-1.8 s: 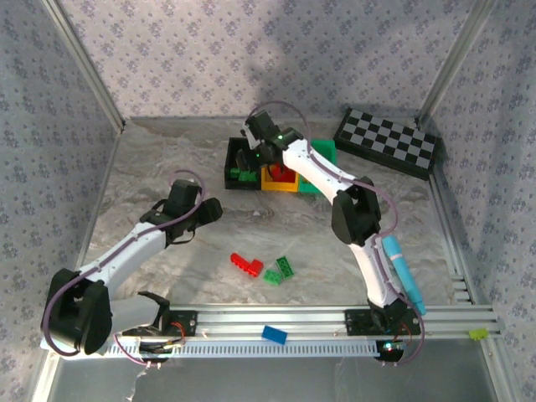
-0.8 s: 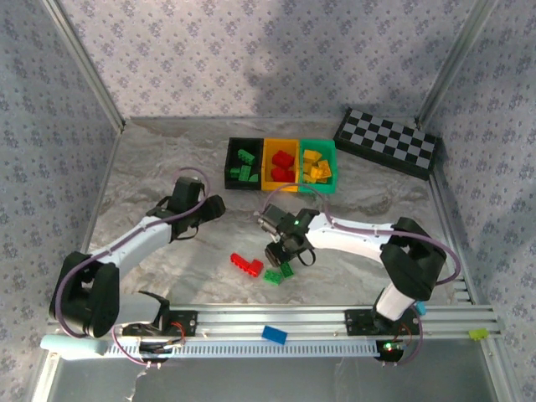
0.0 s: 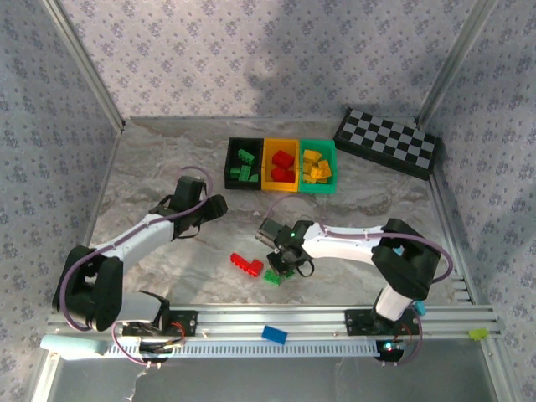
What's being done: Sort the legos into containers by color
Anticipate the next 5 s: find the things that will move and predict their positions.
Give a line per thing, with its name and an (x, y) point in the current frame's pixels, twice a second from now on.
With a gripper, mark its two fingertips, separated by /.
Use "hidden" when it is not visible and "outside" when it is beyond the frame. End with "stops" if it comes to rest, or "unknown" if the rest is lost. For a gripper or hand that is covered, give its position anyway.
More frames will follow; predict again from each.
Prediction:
dark green lego brick: (285, 268) (279, 255) hidden (235, 161) stops
robot's left gripper: (204, 212)/(222, 205) (203, 211)/(221, 204) (196, 212)/(215, 204) (191, 221)/(210, 213) (191, 223)/(210, 214) (195, 222)/(213, 214) (206, 214)/(223, 206) (215, 213)/(232, 205) (213, 211)/(230, 203) stops
robot's right gripper: (279, 268)/(287, 263) (273, 252)/(281, 249) (247, 191)/(254, 189) (231, 154)/(241, 153) (242, 168)/(254, 165) (253, 204)/(264, 199) (264, 232)/(275, 225) (280, 255)/(290, 247) (280, 268)/(290, 260) (277, 278)/(287, 268) (269, 278)/(278, 268)

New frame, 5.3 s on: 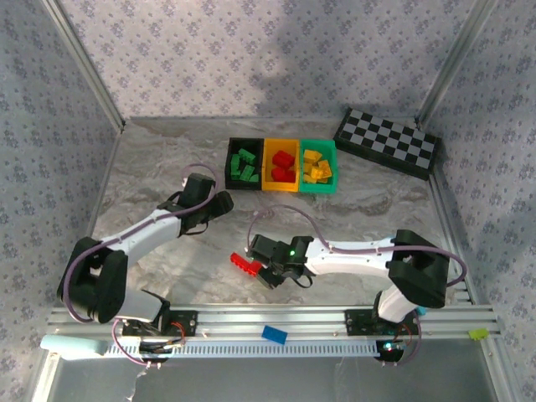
bright green lego brick: (271, 277) hidden hidden hidden hidden hidden (248, 166) stops
robot's left gripper: (210, 210)/(227, 202) (209, 211)/(226, 203) (209, 210)/(226, 203) (209, 211)/(226, 203) (210, 212)/(227, 204) (209, 214)/(227, 206) (209, 221)/(226, 214) (212, 226)/(230, 220) (211, 227)/(228, 220) (207, 225)/(224, 217) (208, 222)/(226, 214)
robot's right gripper: (265, 277)/(275, 267) (263, 284)/(272, 273) (267, 279)/(273, 272) (283, 251)/(291, 247) (273, 223)/(281, 220) (254, 182)/(262, 180) (238, 154)/(249, 152) (249, 181)/(260, 177) (244, 236)/(253, 228) (238, 264)/(245, 254) (240, 269)/(244, 263)

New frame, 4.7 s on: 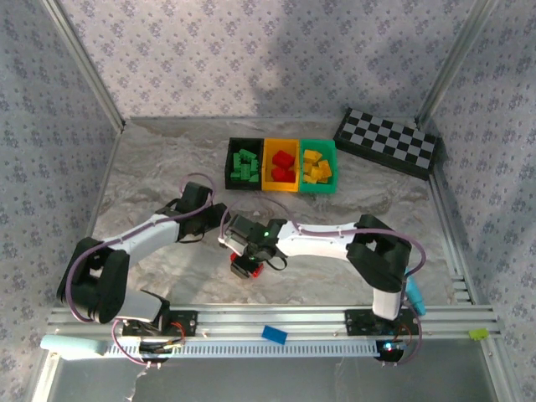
long red lego brick: (240, 262) (237, 262) (248, 217) (264, 178) (274, 155) (273, 157) stops
robot's left gripper: (208, 224)/(225, 216) (208, 222)/(226, 214) (208, 222)/(226, 214) (215, 222)/(232, 215) (218, 221)/(236, 215) (220, 220)/(238, 214) (236, 230)/(253, 227) (247, 250)/(265, 253) (253, 261)/(271, 268) (249, 266)/(265, 273) (251, 268)/(259, 271)
robot's right gripper: (239, 270)/(246, 259) (240, 268)/(243, 262) (249, 224)/(254, 220) (269, 164)/(275, 163) (267, 154)/(275, 154) (267, 156)/(277, 156) (278, 170)/(289, 169) (296, 198)/(306, 196) (298, 201)/(308, 198) stops

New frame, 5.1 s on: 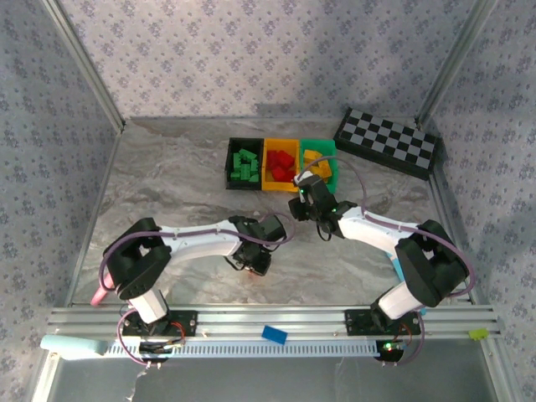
small red lego brick: (255, 268) hidden hidden hidden hidden (283, 164) stops
robot's left gripper: (252, 266)/(261, 269) (271, 223)/(279, 226) (284, 180)/(293, 182) (290, 146)/(299, 147) (285, 147)/(293, 147) (283, 153)/(291, 153) (276, 159)/(293, 160) (237, 166)/(256, 166) (167, 182)/(192, 173) (131, 204)/(160, 188) (130, 216)/(159, 206)
robot's right gripper: (294, 203)/(305, 200) (303, 200)/(314, 197) (318, 196)/(329, 196) (321, 196)/(331, 196) (321, 196)/(331, 196) (320, 197)/(331, 197) (320, 197)/(331, 197) (332, 189)/(347, 190) (359, 176)/(382, 180) (388, 183)/(415, 195) (381, 190)/(409, 198)

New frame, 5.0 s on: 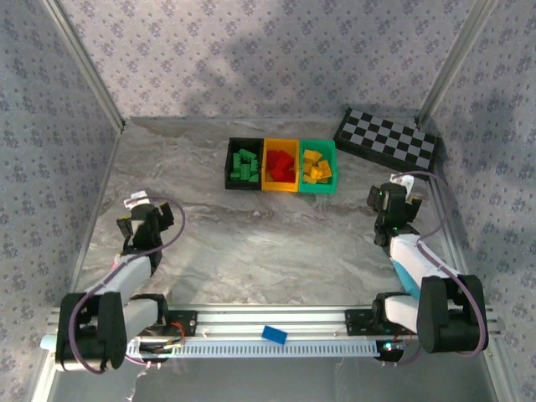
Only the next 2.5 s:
robot's left gripper: (130, 217)/(159, 206) (142, 198)/(171, 192) (151, 195)/(179, 192) stops
robot's right gripper: (382, 190)/(409, 198) (377, 192)/(407, 201) (362, 191)/(392, 194) (360, 191)/(389, 193) (356, 190)/(385, 191) (356, 190)/(384, 191)

